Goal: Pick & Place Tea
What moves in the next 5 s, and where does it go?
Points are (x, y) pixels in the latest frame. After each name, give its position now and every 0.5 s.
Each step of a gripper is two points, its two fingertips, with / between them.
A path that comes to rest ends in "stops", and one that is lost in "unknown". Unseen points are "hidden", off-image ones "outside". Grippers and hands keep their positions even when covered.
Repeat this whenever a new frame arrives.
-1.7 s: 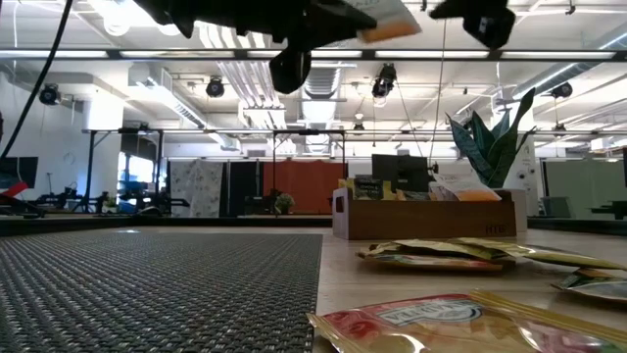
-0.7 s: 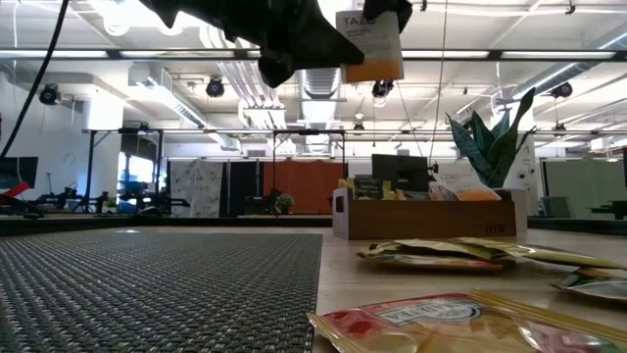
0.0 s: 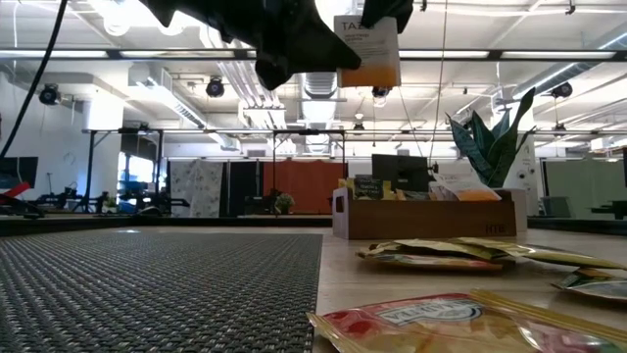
white and orange Tazo tea packet: (367, 51) (403, 76) (446, 121) (473, 165) (473, 176) (479, 184) (486, 194) stops
red and gold tea packet: (472, 331) (472, 331) (472, 331) (472, 331) (472, 331) (472, 331) (472, 331) (472, 331) (472, 331) (472, 331) (500, 328)
robot's left gripper: (358, 65)/(358, 64) (351, 71)/(356, 63) (330, 82)/(339, 70) (323, 82)/(333, 69) (320, 85)/(330, 73) (318, 85)/(329, 75) (317, 88)/(327, 77) (319, 88)/(330, 76) (309, 87)/(313, 65) (296, 130)/(285, 93) (374, 236)/(366, 194)
robot's right gripper: (366, 27)/(366, 27) (387, 43)/(387, 43) (442, 100)/(442, 100) (460, 152)/(460, 152) (473, 164)/(473, 164) (479, 169)/(479, 169) (488, 176)/(488, 177) (486, 155)/(478, 157) (522, 73)/(517, 89) outside/(550, 16) outside

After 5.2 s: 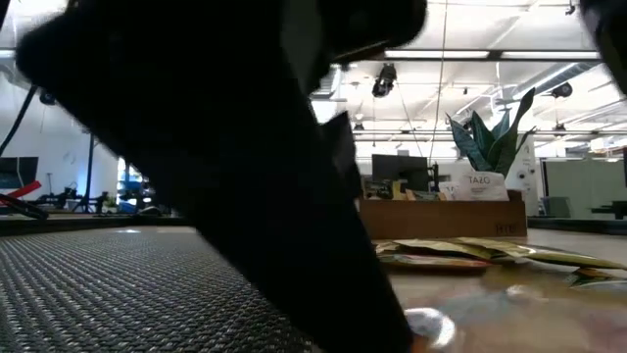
red and gold tea packet: (519, 326) (554, 326) hidden hidden hidden hidden hidden hidden hidden hidden hidden
robot's left gripper: outside outside (519, 331)/(567, 327) outside outside outside outside outside outside outside outside

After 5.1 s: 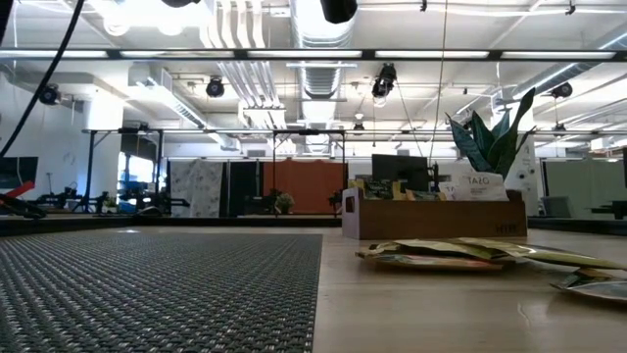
red and gold tea packet: hidden hidden hidden hidden hidden (505, 3) (497, 1) (484, 1) (472, 3) (466, 10) (460, 16)
robot's left gripper: outside outside outside outside outside outside outside outside (472, 4)/(472, 3) (467, 22)/(467, 22) (456, 6)/(456, 6)
robot's right gripper: outside outside outside outside outside outside outside outside outside outside/(471, 6) outside/(470, 20)

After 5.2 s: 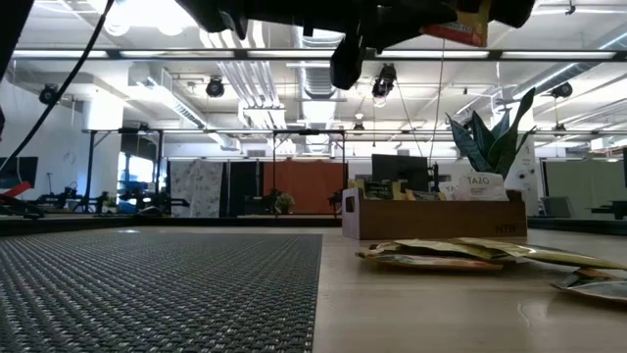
white and orange Tazo tea packet: (483, 197) (483, 197) (483, 197) (483, 197) (485, 197) (486, 197) (486, 197) (487, 197) (500, 197) stops
wooden tea box: (435, 215) (435, 215) (435, 215) (435, 215) (436, 215) (437, 215) (437, 215) (438, 215) (451, 215) stops
red and gold tea packet: (458, 19) (450, 39) (440, 88) (432, 138) (436, 161) (440, 183) (434, 185) (431, 199) (445, 201) stops
robot's left gripper: (453, 14)/(453, 14) (444, 38)/(445, 36) (411, 110)/(420, 100) (375, 134)/(385, 126) (361, 96)/(371, 88) (356, 92)/(366, 84) (352, 99)/(362, 92) (342, 114)/(353, 107) (335, 100)/(345, 93) (334, 105)/(344, 98) (321, 151)/(330, 143)
robot's right gripper: (460, 13)/(460, 32) (440, 34)/(440, 34) (418, 86)/(418, 86) (428, 133)/(428, 133) (431, 159)/(431, 159) (429, 174)/(429, 174) (424, 174)/(424, 174) (424, 193)/(424, 193) (435, 189)/(435, 189) (441, 169)/(436, 169) (470, 122)/(466, 132)

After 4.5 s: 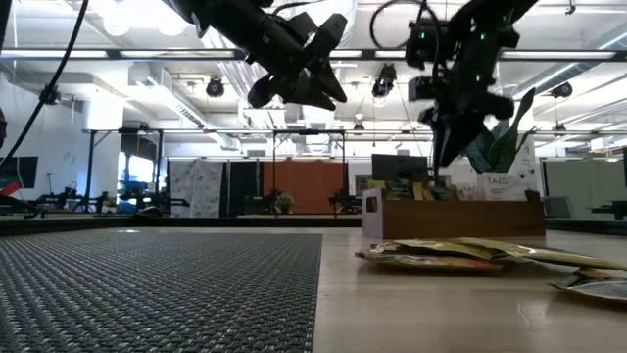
red and gold tea packet: (607, 285) (607, 285) (607, 285) (607, 285) (607, 285) (606, 275) (610, 240) (610, 229) (608, 254) (606, 256) (602, 243)
yellow tea packet: (438, 249) (438, 249) (438, 249) (438, 249) (438, 249) (438, 249) (438, 249) (438, 249) (438, 249) (445, 249) (452, 249)
red and gold tea packet: (432, 261) (432, 261) (432, 261) (432, 261) (432, 261) (432, 261) (432, 261) (432, 261) (432, 261) (443, 263) (454, 265)
robot's left gripper: (334, 105)/(344, 98) (321, 151)/(330, 143) (328, 141)/(332, 131) (349, 140)/(357, 116) (476, 178)/(504, 140) (507, 263)/(549, 239) (528, 230)/(564, 202) (519, 229)/(552, 203) (514, 231)/(544, 203) (542, 251)/(578, 219) (557, 244)/(590, 213)
robot's right gripper: (441, 169)/(436, 169) (470, 122)/(466, 132) (554, 116)/(556, 132) outside outside outside outside outside outside outside outside

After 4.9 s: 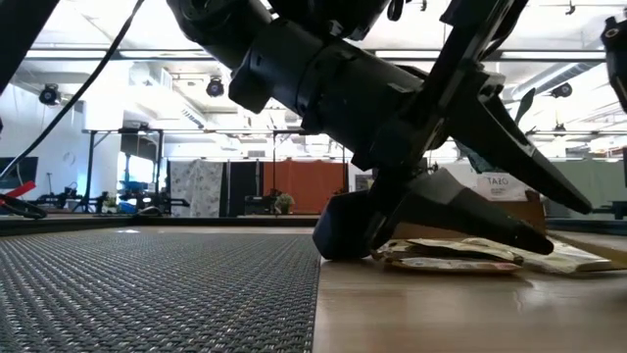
red and gold tea packet: (605, 253) (588, 205) (541, 129) (458, 130) (449, 157) (446, 176) (443, 189) (444, 199) (444, 203) stops
robot's left gripper: (554, 246)/(591, 211) (568, 229)/(569, 229) (503, 94)/(503, 94) (424, 130)/(424, 130) (433, 168)/(433, 168) (431, 169)/(431, 169) (437, 177)/(437, 177) (433, 186)/(434, 185) (431, 160)/(441, 153) (384, 130)/(397, 115) (331, 210)/(352, 186)
robot's right gripper: outside outside outside (625, 44)/outside outside outside outside outside (625, 100)/outside (617, 111)/(624, 120) (500, 163)/(508, 174)

